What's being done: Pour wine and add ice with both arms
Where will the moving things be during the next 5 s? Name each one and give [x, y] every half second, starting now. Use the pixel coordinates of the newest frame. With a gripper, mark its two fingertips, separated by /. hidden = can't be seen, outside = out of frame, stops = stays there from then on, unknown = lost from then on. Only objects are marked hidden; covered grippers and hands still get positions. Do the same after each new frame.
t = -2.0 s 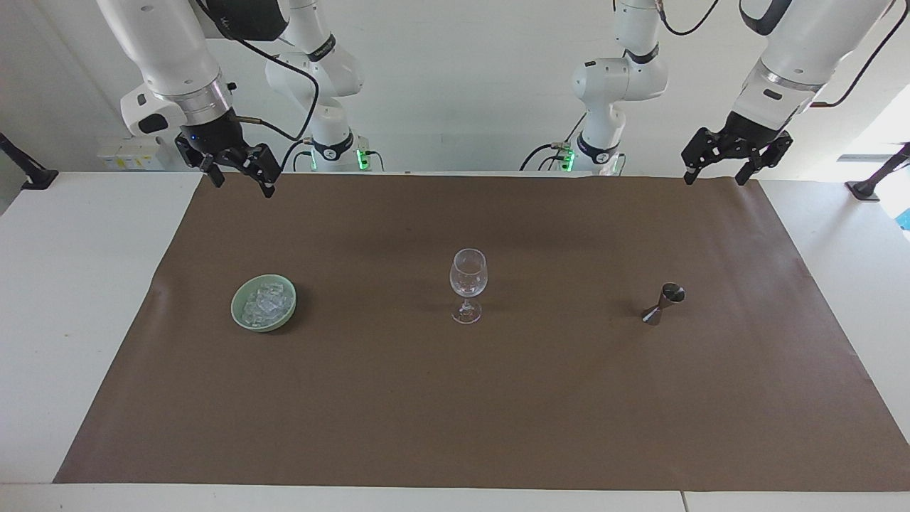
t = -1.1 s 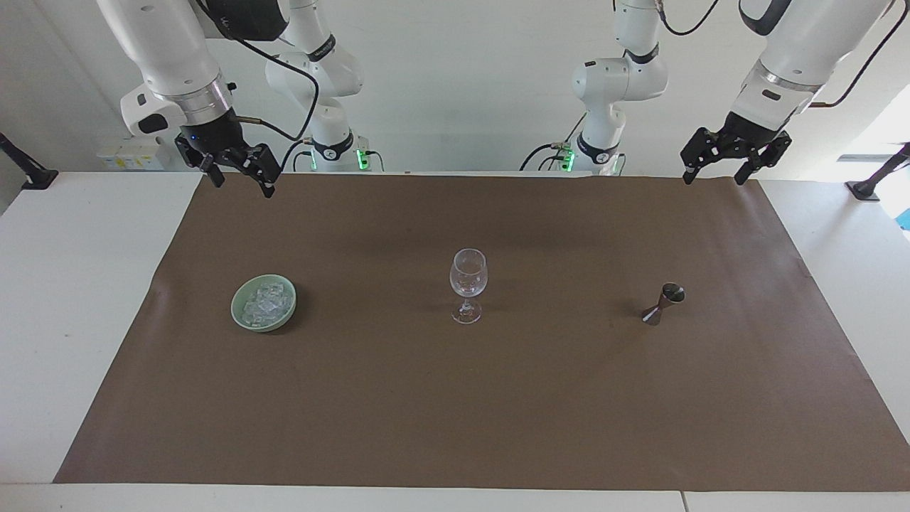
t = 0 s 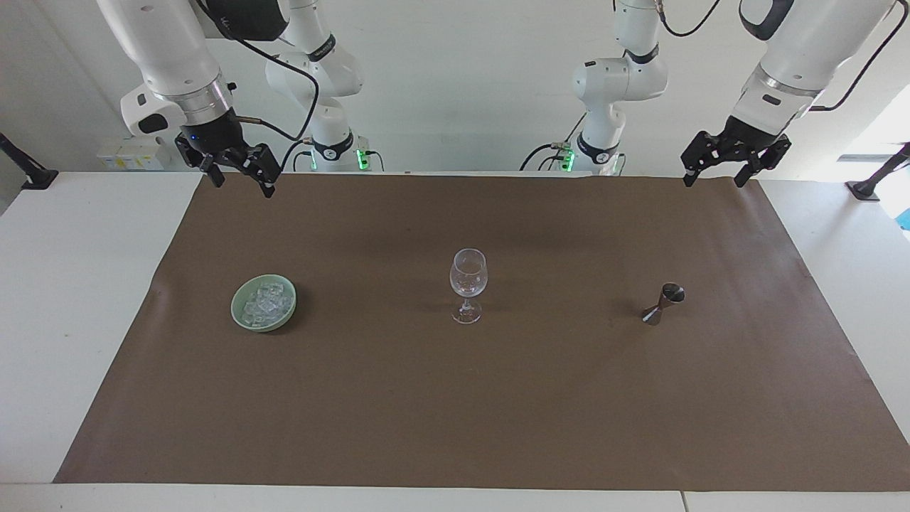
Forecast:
robot's left gripper: [690, 183]/[737, 183] [692, 196]/[731, 186] [700, 214]/[717, 191] [708, 247]/[696, 213] [719, 268]/[692, 234] [710, 283]/[679, 251] [694, 286]/[663, 257] [692, 301]/[659, 275] [683, 311]/[648, 286] [678, 317]/[642, 294] [676, 318]/[642, 297]

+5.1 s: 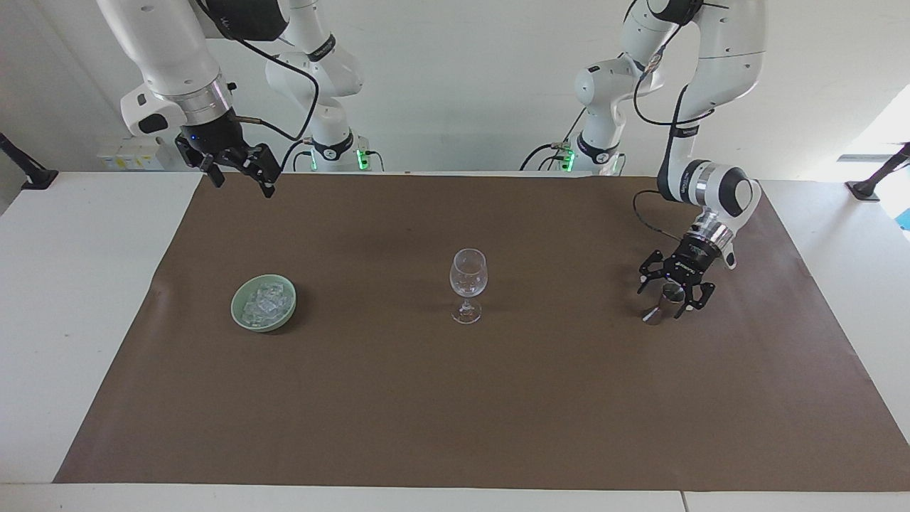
metal jigger: [663, 303] [662, 303] [662, 302] [672, 307] [658, 311] [629, 304] [578, 290] [538, 275] [510, 263] [498, 260] [492, 260]
robot's left gripper: [671, 318]/[645, 301] [665, 316]/[650, 307] [664, 315]/[656, 310] [679, 321]/[670, 316] [661, 325]/[652, 319] [626, 316]/[616, 311] [580, 307]/[571, 301] [537, 290]/[529, 285] [512, 277]/[504, 272] [500, 275]/[493, 270] [492, 274]/[486, 270]

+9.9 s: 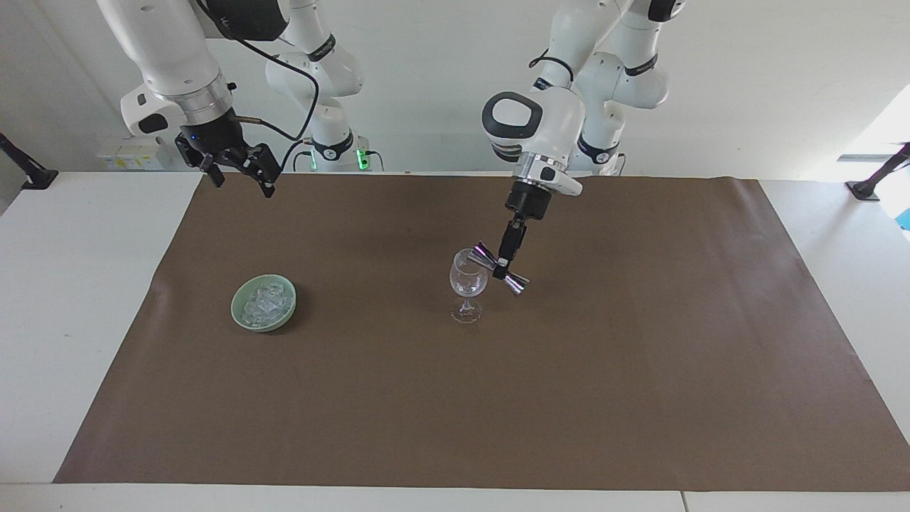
metal jigger: [499, 267] [503, 274] [503, 274] [503, 273] [499, 267] [500, 263] [559, 280] [609, 293] [642, 298] [661, 300] [658, 294]
robot's left gripper: [500, 285]/[501, 285] [502, 285]/[503, 285] [503, 285]/[505, 285] [502, 283]/[504, 284] [499, 279]/[500, 279] [517, 277]/[513, 275] [571, 294]/[561, 292] [616, 308]/[605, 305] [650, 312]/[639, 309] [665, 313]/[655, 309] [660, 307]/[651, 302]

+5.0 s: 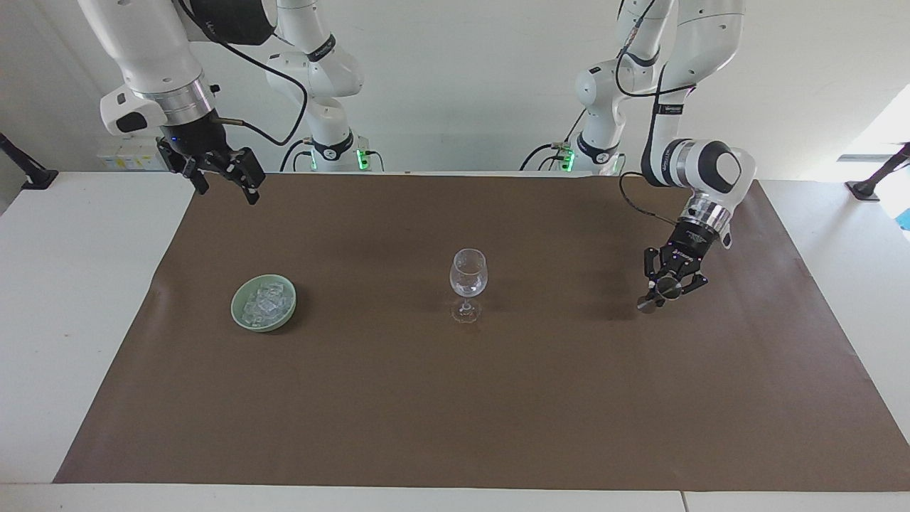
clear ice cube: [264, 306] [264, 306] [264, 306] [264, 306] [264, 306] [264, 306] [264, 306] [264, 306] [264, 306] [263, 303] [294, 283]
robot's left gripper: [661, 307]/[652, 302] [657, 308]/[648, 303] [656, 310]/[648, 305] [659, 311]/[649, 305] [666, 313]/[643, 300] [671, 313]/[636, 290] [685, 310]/[650, 286] [710, 294]/[682, 269] [752, 276]/[733, 252] [769, 247]/[770, 227] [763, 217]/[794, 207]
robot's right gripper: [208, 187]/[254, 199] [202, 216]/[248, 225] [223, 247]/[265, 255] [232, 258]/[271, 266] [237, 279]/[275, 288] [243, 293]/[277, 301] [249, 298]/[278, 305] [254, 298]/[278, 304] [260, 304]/[271, 306] [256, 302]/[266, 304] [274, 282]/[285, 284]

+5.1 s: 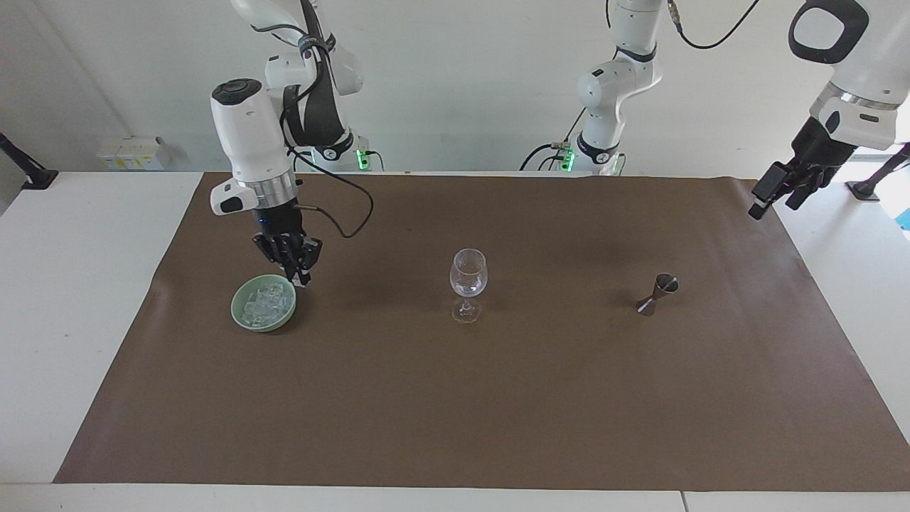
clear ice cube: [297, 280] [328, 278] [434, 262] [463, 255] [465, 267] [468, 282] stops
robot's left gripper: [758, 215]/[791, 206] [720, 196]/[766, 191] [715, 190]/[763, 187] [688, 184]/[738, 184] stops
robot's right gripper: [284, 280]/[294, 283] [354, 279]/[362, 281] [434, 261]/[443, 262] [459, 258]/[469, 258] [455, 259]/[473, 260] [444, 256]/[473, 258] [387, 229]/[419, 234] [284, 206]/[323, 215] [204, 179]/[248, 189] stops

